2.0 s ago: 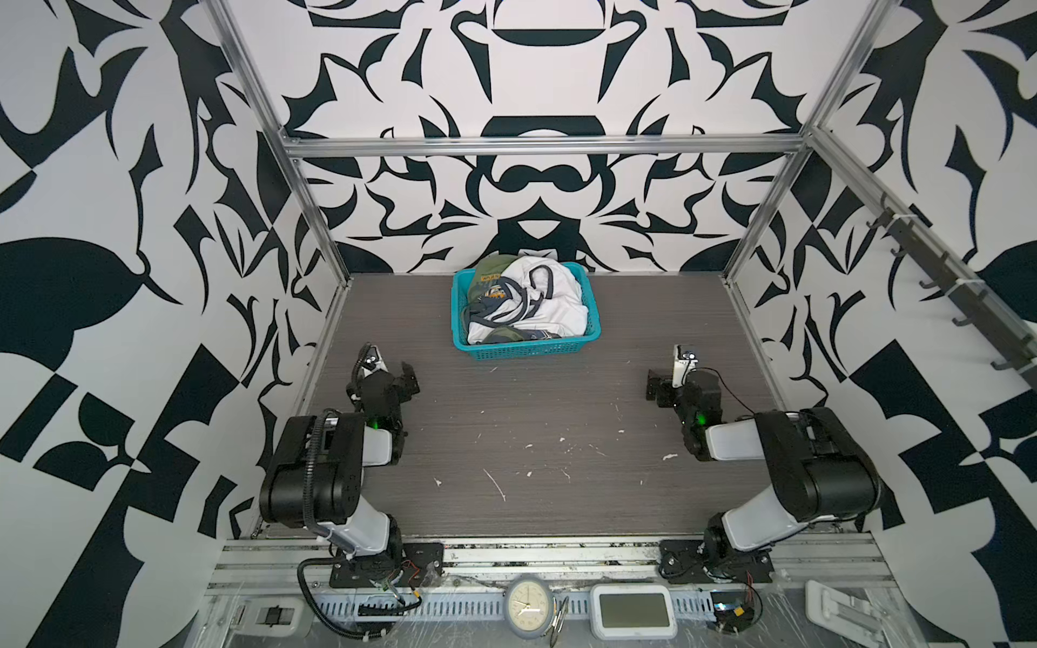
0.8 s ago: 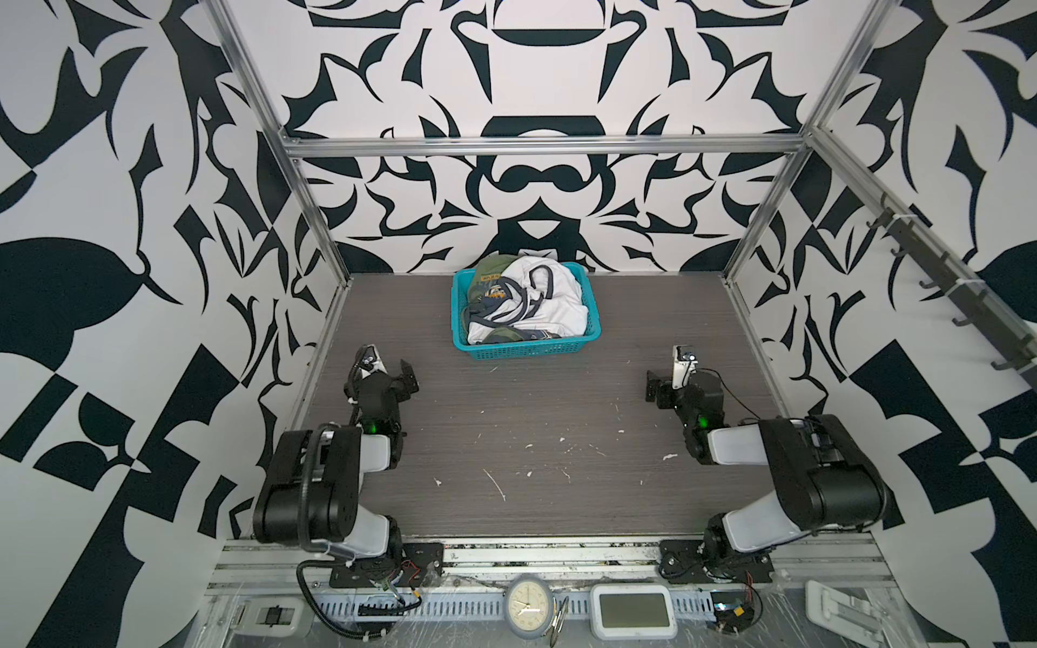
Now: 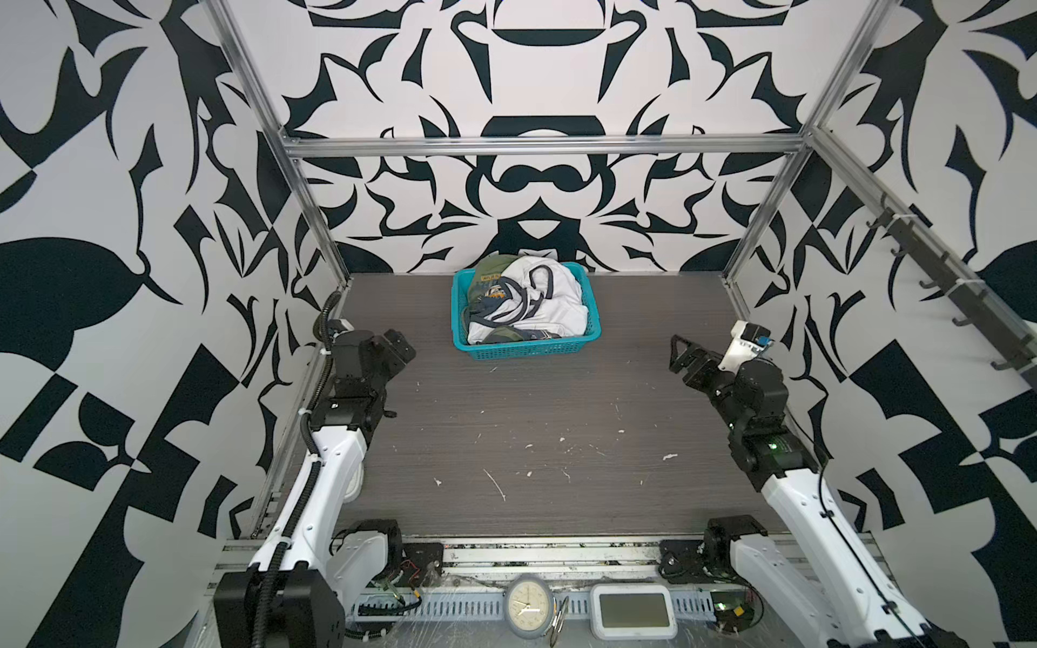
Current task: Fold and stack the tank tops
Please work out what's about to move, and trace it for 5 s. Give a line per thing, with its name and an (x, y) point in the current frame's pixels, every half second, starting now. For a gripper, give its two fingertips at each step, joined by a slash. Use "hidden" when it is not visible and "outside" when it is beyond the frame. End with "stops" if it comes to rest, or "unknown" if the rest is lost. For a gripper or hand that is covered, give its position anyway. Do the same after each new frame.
white tank top with navy trim: (536, 300) (536, 300) (536, 300) (541, 301) (536, 298) (483, 300) (419, 293) (400, 289) (402, 275) (433, 240) (524, 301)
teal plastic basket: (525, 309) (525, 309) (525, 309) (525, 309) (522, 310) (479, 310) (412, 302) (392, 301) stops
olive green tank top: (509, 298) (509, 298) (509, 298) (509, 298) (507, 298) (470, 300) (406, 293) (386, 290) stops
robot's left gripper: (369, 363)/(402, 336) (470, 328)/(507, 315) (529, 301)/(561, 294) (551, 308)/(563, 305) (522, 312)/(523, 312) (432, 307)/(433, 307) (364, 300)/(365, 299) (357, 268)/(358, 268) (378, 221)/(379, 221) (414, 150)/(415, 150) (556, 139)/(557, 139)
robot's right gripper: (674, 337)/(707, 352) (659, 359)/(693, 376) (654, 365)/(688, 380) (656, 366)/(689, 382) stops

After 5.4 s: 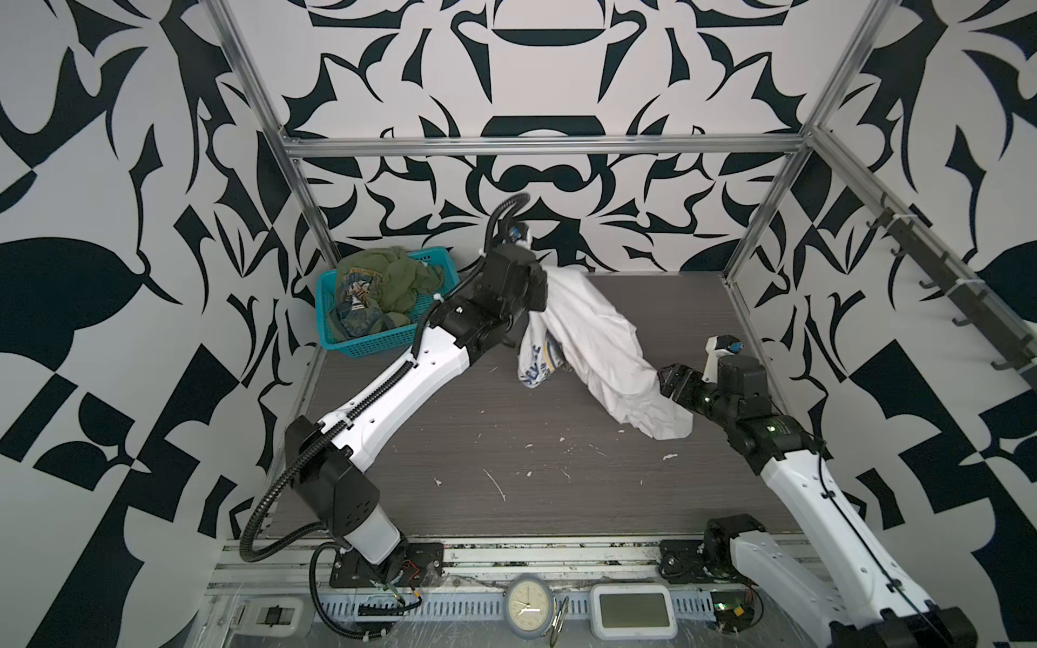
white tank top with navy trim: (596, 350) (569, 377) (562, 376) (561, 376) (578, 379) (593, 383) (592, 383) (594, 382) (610, 327) (604, 339) (592, 371)
robot's left gripper: (531, 272)/(532, 272) (466, 377)/(499, 370) (443, 382)/(477, 367) (435, 384)/(469, 368) (434, 376)/(468, 358) (474, 369)/(500, 358) (525, 365)/(553, 361) (539, 363)/(543, 363) (522, 226)/(523, 225) (516, 347)/(534, 347) (455, 362)/(482, 350)
robot's right gripper: (659, 371)/(689, 385) (634, 385)/(661, 397) (609, 398)/(629, 408) (603, 396)/(612, 402) (668, 365)/(668, 365) (696, 391)/(696, 391) (690, 393)/(690, 393) (688, 394)/(688, 394) (718, 271)/(718, 271) (705, 360)/(705, 360) (704, 404)/(704, 404)

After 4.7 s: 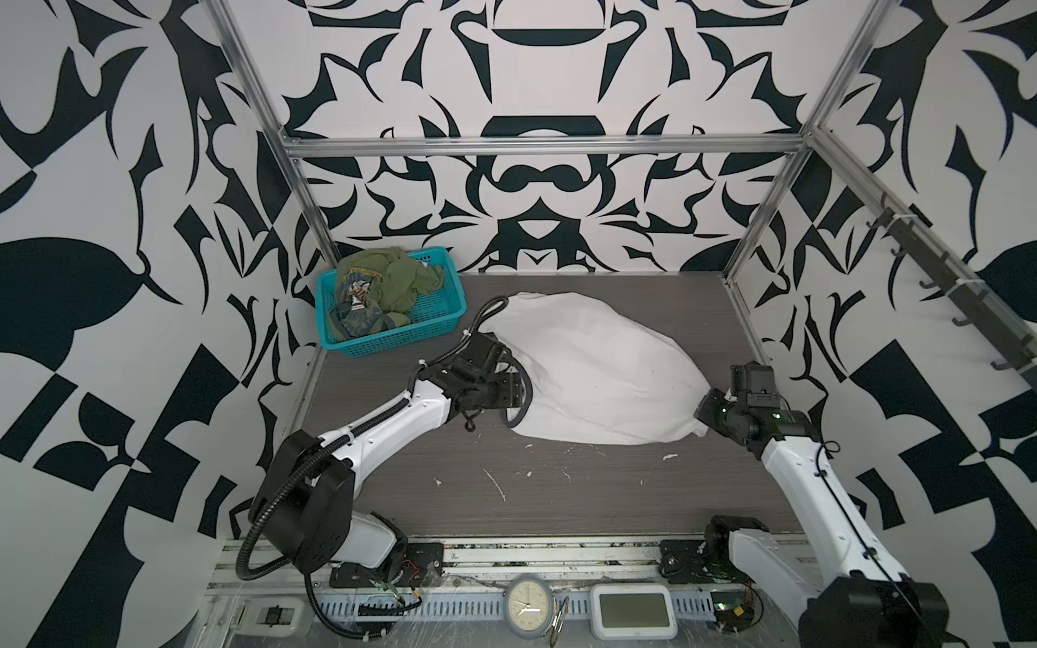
white tank top with navy trim: (595, 371) (590, 371) (589, 371) (589, 371) (588, 371) (569, 386) (559, 391) stops
robot's left gripper: (492, 394)/(523, 391) (452, 364)/(476, 354) (451, 363)/(467, 358) (453, 365)/(462, 363) (450, 358)/(451, 358) (395, 386)/(396, 386) (404, 365)/(407, 363) (452, 372)/(479, 364) (494, 389)/(515, 384) (504, 396)/(520, 391) (511, 371)/(522, 368)
robot's right gripper: (708, 411)/(708, 411) (706, 402)/(706, 402) (713, 404)/(713, 404) (712, 404)/(712, 404) (718, 403)/(718, 403) (706, 398)/(706, 398) (680, 351)/(681, 351) (674, 356)/(677, 359) stops

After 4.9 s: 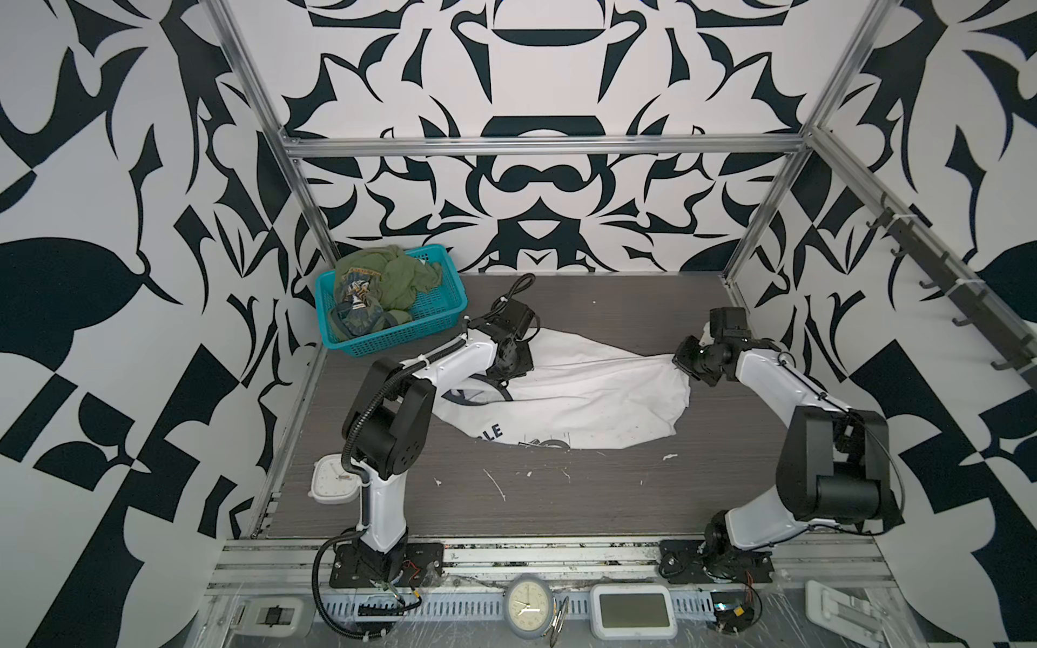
robot's left gripper: (514, 373)/(521, 371) (498, 396)/(513, 392) (505, 395)/(516, 392) (513, 370)/(518, 370) (508, 347)/(511, 346) (492, 344)/(509, 340) (492, 364)/(509, 359) (501, 356)/(512, 353) stops
robot's right gripper: (677, 362)/(679, 364) (678, 361)/(680, 362) (678, 360)/(681, 362) (678, 360)/(681, 362) (676, 358)/(678, 360) (666, 347)/(680, 357) (667, 382)/(679, 391) (664, 383)/(673, 389) (666, 384)/(667, 384) stops

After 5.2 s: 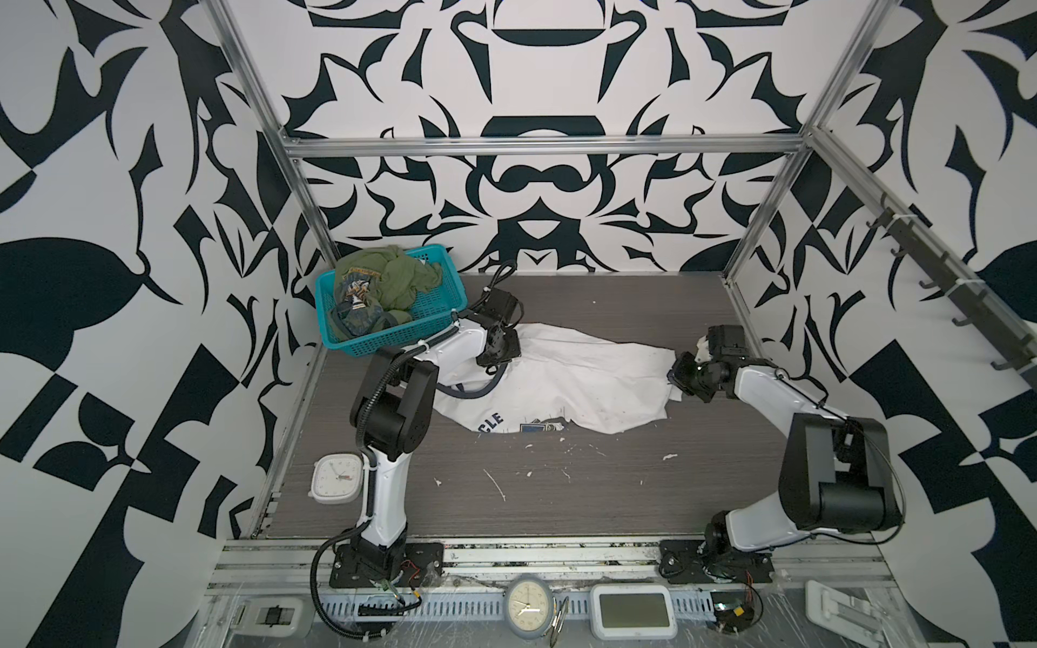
white tank top with navy trim: (553, 379) (557, 350) (562, 330) (575, 321) (591, 278) (585, 307) (596, 295) (589, 280) (596, 280) (584, 364) (587, 376)
robot's left gripper: (506, 356)/(508, 356) (484, 322)/(486, 322) (431, 266)/(434, 266) (469, 225)/(471, 224) (482, 203)/(484, 203) (513, 270)/(515, 270) (504, 249)/(506, 249) (492, 186)/(494, 186) (525, 253)/(527, 254) (537, 415)/(538, 415) (508, 415)/(542, 419)
robot's right gripper: (669, 378)/(669, 378) (689, 346)/(689, 346) (721, 278)/(721, 278) (711, 240)/(712, 240) (753, 209)/(753, 209) (707, 278)/(708, 278) (703, 296)/(703, 296) (724, 197)/(724, 197) (732, 258)/(732, 259) (704, 405)/(704, 405) (715, 410)/(744, 440)

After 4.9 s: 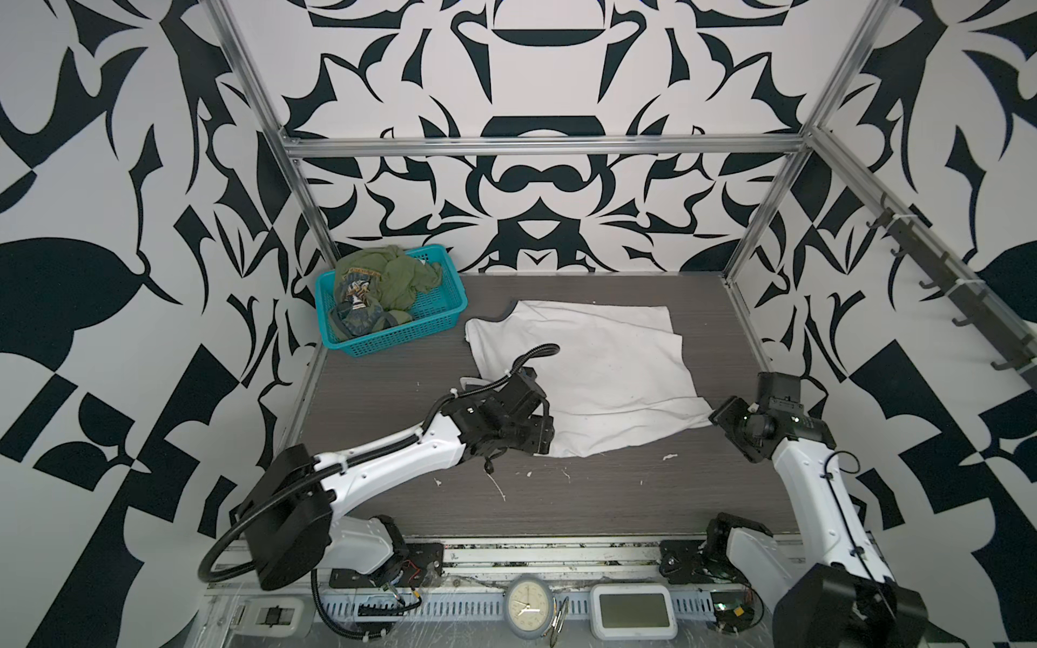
white tank top with navy trim: (587, 376) (589, 378) (590, 379) (590, 379) (577, 385) (568, 389) (567, 390) (567, 392) (583, 403) (582, 405) (622, 424)
robot's left gripper: (522, 428)/(552, 434) (446, 397)/(479, 387) (457, 393)/(476, 385) (468, 384)/(469, 384) (429, 402)/(430, 402) (398, 433)/(421, 418) (495, 432)/(524, 427) (523, 462)/(554, 461) (529, 462)/(564, 467) (514, 416)/(546, 413) (559, 438)/(593, 441)
robot's right gripper: (715, 415)/(738, 438) (721, 391)/(756, 424) (713, 406)/(747, 437) (712, 405)/(744, 435) (682, 402)/(716, 423) (660, 405)/(694, 422) (653, 410)/(685, 426) (660, 422)/(695, 441) (699, 415)/(732, 443) (634, 377)/(664, 392) (688, 390)/(711, 415)

